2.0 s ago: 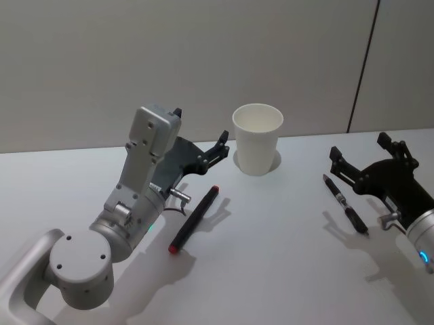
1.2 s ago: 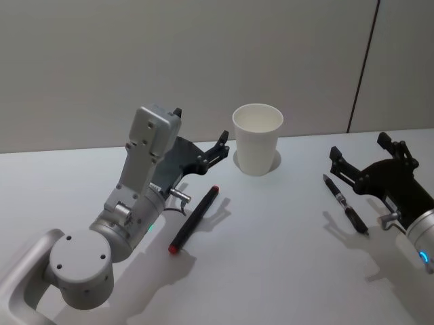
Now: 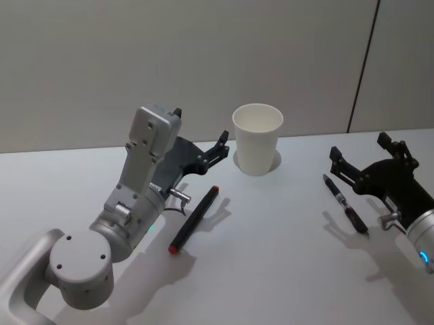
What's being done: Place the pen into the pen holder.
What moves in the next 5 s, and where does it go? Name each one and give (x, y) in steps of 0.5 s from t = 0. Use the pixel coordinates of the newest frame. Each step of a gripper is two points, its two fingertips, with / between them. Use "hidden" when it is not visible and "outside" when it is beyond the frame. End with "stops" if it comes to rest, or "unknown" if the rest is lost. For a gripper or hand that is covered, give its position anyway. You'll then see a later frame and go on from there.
robot's right gripper: (334, 150)/(380, 136) (334, 150)/(380, 136) (332, 157)/(378, 142) (355, 166)/(403, 156) (357, 170)/(405, 162) (347, 179)/(393, 172) (343, 195)/(389, 187) (335, 201)/(379, 193) (328, 201)/(371, 194) (321, 199)/(363, 191) (323, 197)/(353, 192)

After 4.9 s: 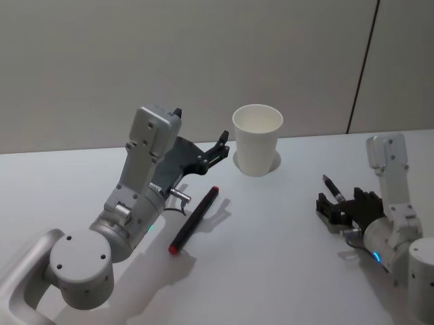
black ballpoint pen: (346, 205) (347, 205) (348, 206) (349, 206) (350, 206) (352, 204) (353, 204) (352, 204) (346, 185) (336, 149) (317, 105)
robot's right gripper: (322, 198)/(355, 191) (325, 197)/(351, 192) (331, 196)/(354, 193) (338, 196)/(356, 194) (342, 196)/(356, 194) (344, 196)/(355, 195) (346, 196)/(353, 195) (346, 195)/(352, 195) (340, 179)/(346, 178) (331, 144)/(338, 143) (316, 102)/(323, 100)

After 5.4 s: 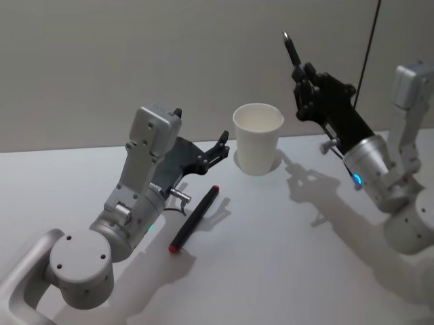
black ballpoint pen: (300, 68) (277, 51) (263, 51) (255, 53) (250, 60) (246, 68) (249, 83) (257, 103) (264, 123) (265, 127) (264, 128)
robot's right gripper: (296, 68)/(303, 65) (273, 50)/(279, 47) (260, 53)/(266, 49) (252, 54)/(258, 50) (246, 61)/(252, 57) (242, 68)/(248, 63) (240, 75)/(246, 70) (230, 82)/(252, 65) (226, 86)/(263, 59) (247, 87)/(287, 63) (274, 100)/(316, 80)

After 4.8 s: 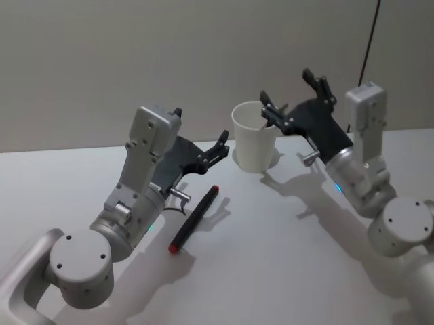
robot's left gripper: (180, 114)/(223, 136) (180, 114)/(223, 136) (180, 114)/(223, 136) (180, 114)/(223, 136) (180, 114)/(223, 136) (180, 114)/(224, 137) (178, 122)/(221, 144) (171, 143)/(213, 167) (172, 173)/(212, 199) (176, 203)/(215, 228) (172, 214)/(212, 235)
robot's right gripper: (264, 94)/(306, 73) (278, 102)/(321, 82) (303, 114)/(346, 98) (323, 132)/(368, 117) (333, 149)/(379, 134) stops

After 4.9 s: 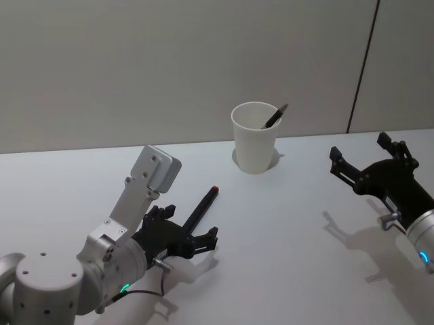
black marker with red ends: (194, 219) (194, 219) (194, 219) (194, 219) (194, 219) (194, 220) (196, 220) (197, 215) (189, 188) (186, 150) (207, 121)
robot's left gripper: (173, 213)/(213, 235) (171, 217)/(210, 237) (169, 221)/(208, 240) (169, 226)/(209, 243) (170, 228)/(210, 244) (177, 231)/(203, 241) (185, 236)/(194, 239) (186, 235)/(194, 238) (178, 208)/(186, 211) (171, 172)/(180, 175) (193, 147)/(202, 149)

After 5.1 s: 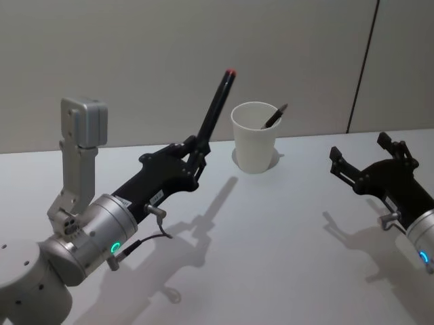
black marker with red ends: (212, 116) (254, 115) (289, 116) (297, 121) (297, 125) stops
robot's left gripper: (198, 144)/(207, 147) (239, 143)/(247, 147) (268, 151)/(275, 155) (273, 152)/(280, 156) stops
robot's right gripper: (334, 150)/(380, 136) (334, 150)/(380, 136) (334, 150)/(380, 136) (334, 150)/(380, 136) (334, 150)/(380, 136) (333, 150)/(380, 136) (330, 149)/(375, 136) (332, 141)/(371, 134) (326, 130)/(356, 132) (309, 115)/(332, 125) (298, 106)/(319, 121)

